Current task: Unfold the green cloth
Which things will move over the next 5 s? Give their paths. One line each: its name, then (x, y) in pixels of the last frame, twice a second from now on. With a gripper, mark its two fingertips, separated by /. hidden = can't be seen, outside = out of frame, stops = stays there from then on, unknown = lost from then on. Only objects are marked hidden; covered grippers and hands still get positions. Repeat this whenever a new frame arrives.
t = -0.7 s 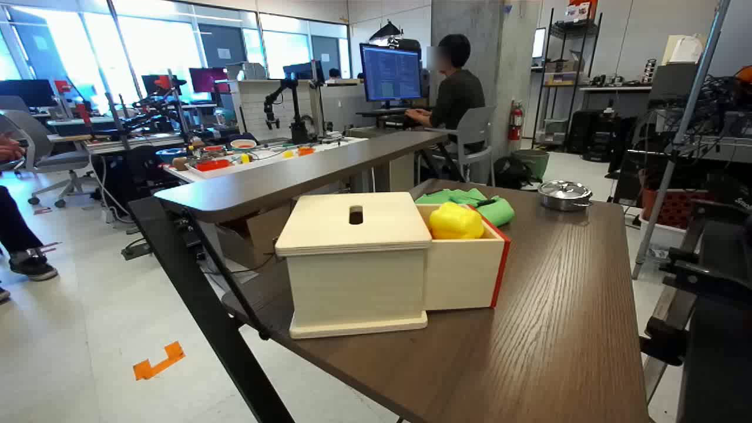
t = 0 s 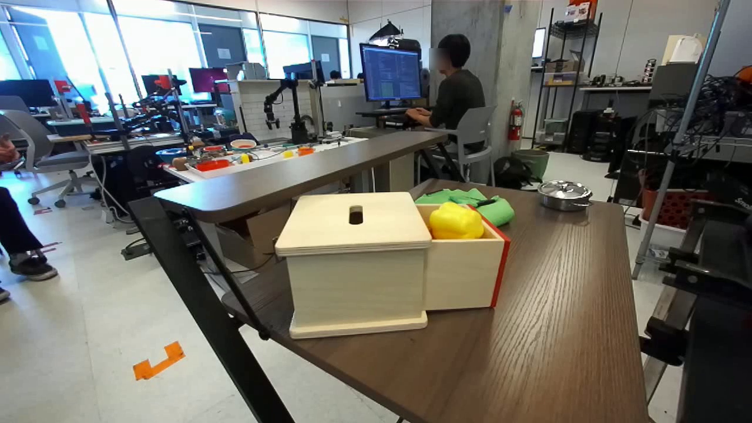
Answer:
gripper: outside outside (624, 24)/(614, 30) (624, 19)/(614, 24) (607, 52)/(610, 50) (568, 104)/(579, 103) (544, 136)/(551, 148) (511, 150)/(516, 166) (489, 164)/(496, 184) (480, 181)/(488, 202) (471, 184)/(479, 206)

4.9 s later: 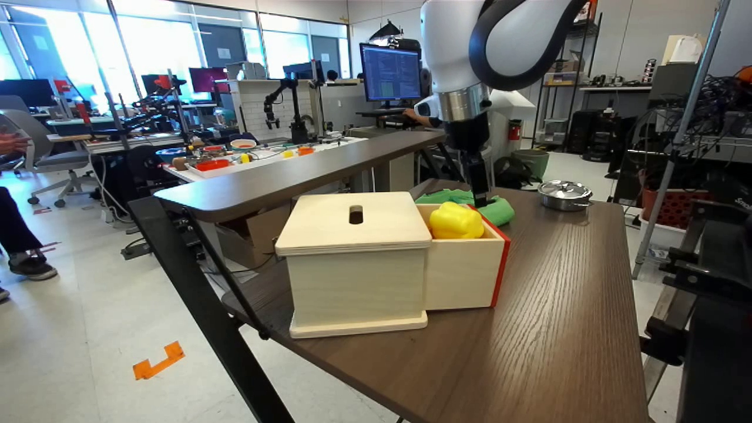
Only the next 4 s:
green cloth: (468, 208) (467, 208) (467, 208) (467, 208) (473, 205) (485, 209) (499, 214) (517, 223) (530, 231)
gripper: (473, 183)/(481, 205) (468, 192)/(474, 207) (468, 203)/(469, 205) (466, 201)/(466, 202) (469, 186)/(469, 187) (489, 181)/(489, 181) (530, 203)/(531, 203) (580, 225)/(581, 225) (601, 249)/(621, 248)

